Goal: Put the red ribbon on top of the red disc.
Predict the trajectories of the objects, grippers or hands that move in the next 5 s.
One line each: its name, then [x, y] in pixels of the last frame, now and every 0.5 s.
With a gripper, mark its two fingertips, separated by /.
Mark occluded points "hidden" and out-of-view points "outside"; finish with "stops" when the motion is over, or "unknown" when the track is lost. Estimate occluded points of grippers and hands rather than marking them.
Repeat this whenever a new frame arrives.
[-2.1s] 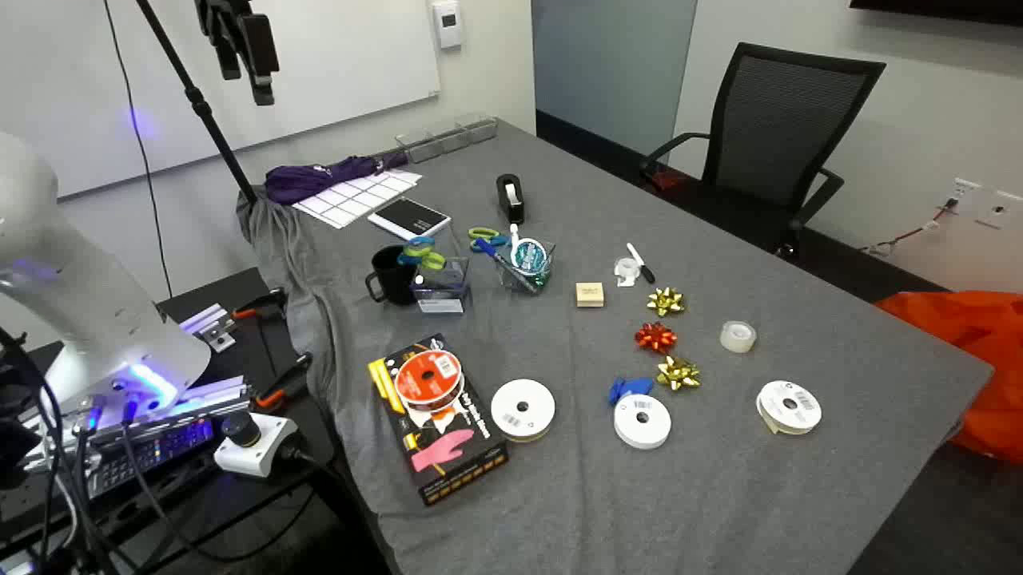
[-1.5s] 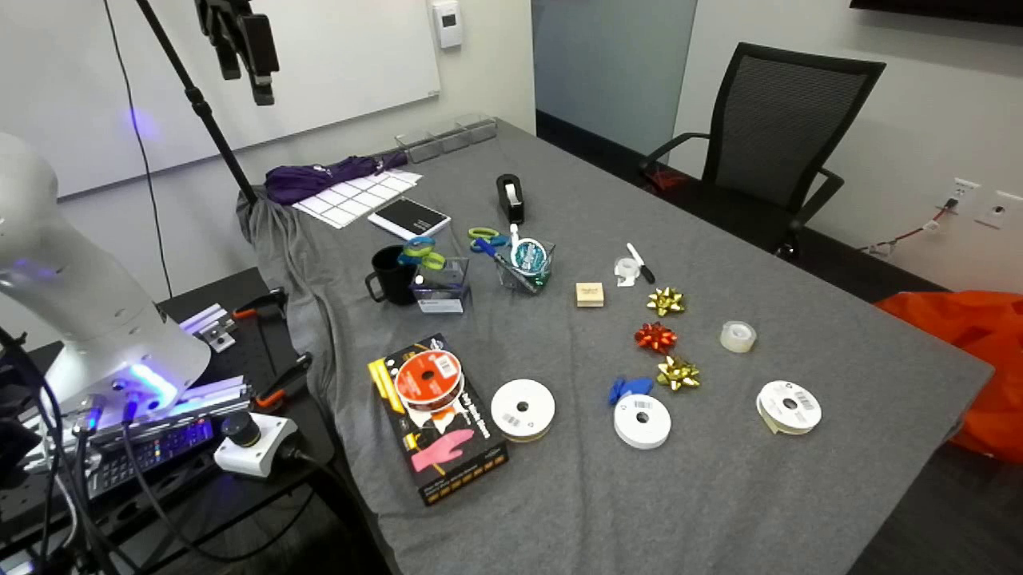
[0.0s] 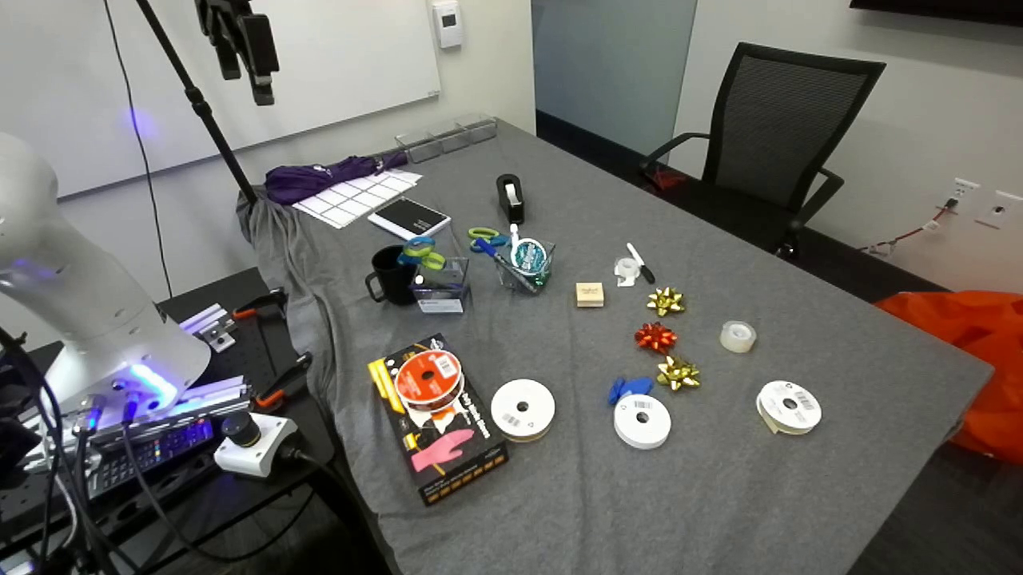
gripper: [267, 101]/[236, 78] [267, 101]/[236, 78] [267, 101]/[236, 78] [267, 101]/[236, 78] [267, 101]/[236, 78] [267, 101]/[236, 78] [267, 101]/[236, 78] [267, 100]/[237, 78] [320, 104]/[305, 73] [417, 144]/[414, 111] [457, 167]/[461, 134]

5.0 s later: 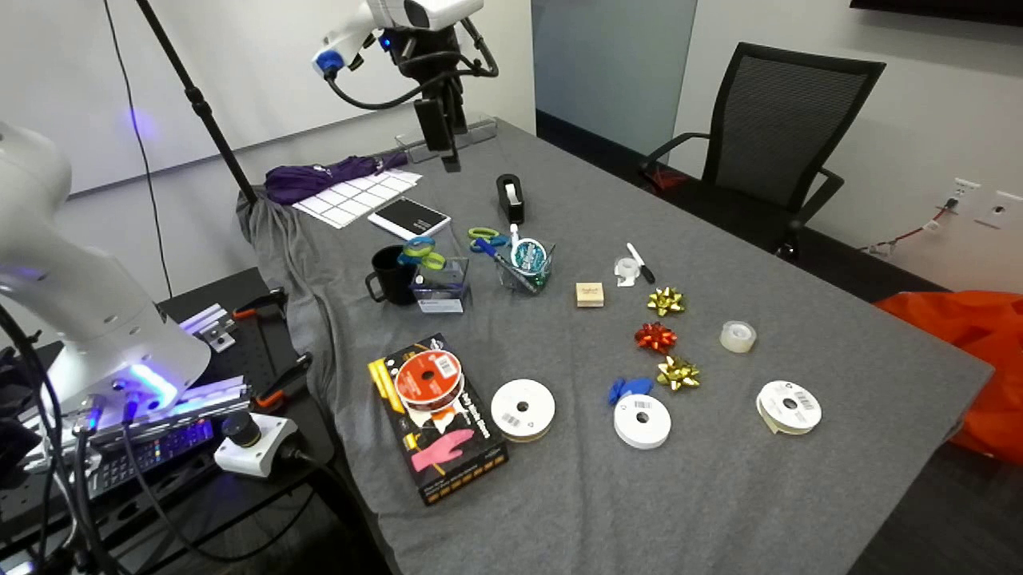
gripper: [457, 167]/[461, 134] [459, 170]/[470, 138] [506, 193]/[525, 166] [568, 230]/[584, 199] [629, 265]/[624, 237] [657, 262]/[643, 236] [643, 275]/[628, 244] [634, 307]/[616, 270] [635, 321]/[620, 285] [648, 327]/[637, 293] [654, 342]/[647, 309]

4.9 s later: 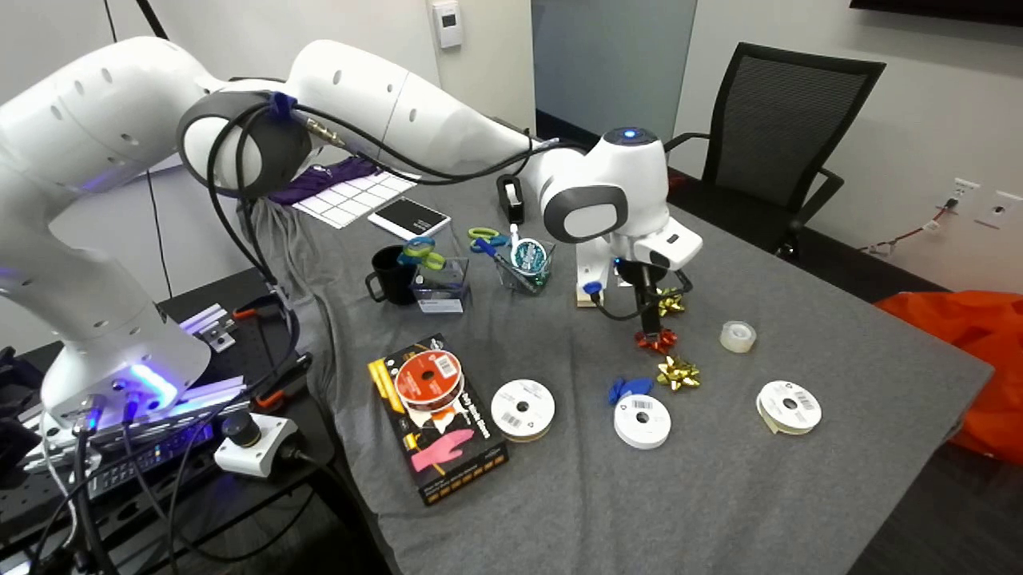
red ribbon bow: [655, 337] [655, 337] [657, 340] [656, 323] [656, 305] [643, 302] [625, 311] [614, 319] [592, 330] [551, 331] [497, 318]
gripper: [653, 339]/[645, 306] [655, 346]/[651, 323] [657, 341]/[656, 335] [664, 331]/[664, 331] [666, 301]/[666, 300] [644, 295]/[643, 295] [622, 311]/[622, 311] [618, 312]/[618, 312] [599, 331]/[598, 331] [549, 335]/[548, 335] [495, 314]/[495, 313]

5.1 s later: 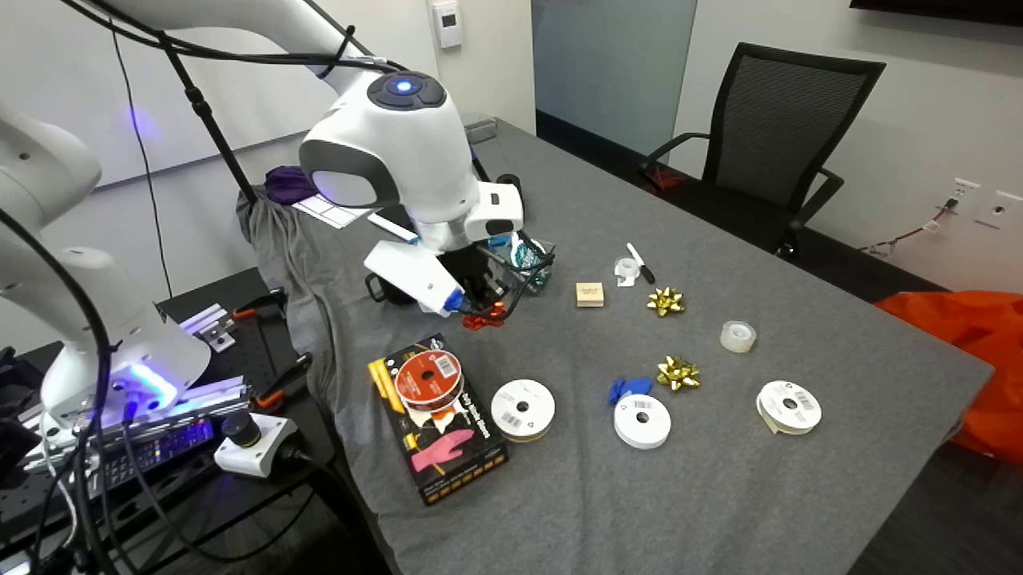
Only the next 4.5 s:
red ribbon bow: [483, 315] [450, 344] [435, 363] [433, 367] [432, 372] [435, 374] [438, 376] [432, 377] stops
gripper: [484, 313]/[483, 313] [444, 344]/[443, 344] [425, 358]/[425, 358] [421, 365]/[421, 365] [429, 372]/[414, 365] [440, 375]/[402, 357] [441, 377]/[394, 354] [431, 380]/[384, 358] [430, 378]/[382, 357] [416, 368]/[366, 345]

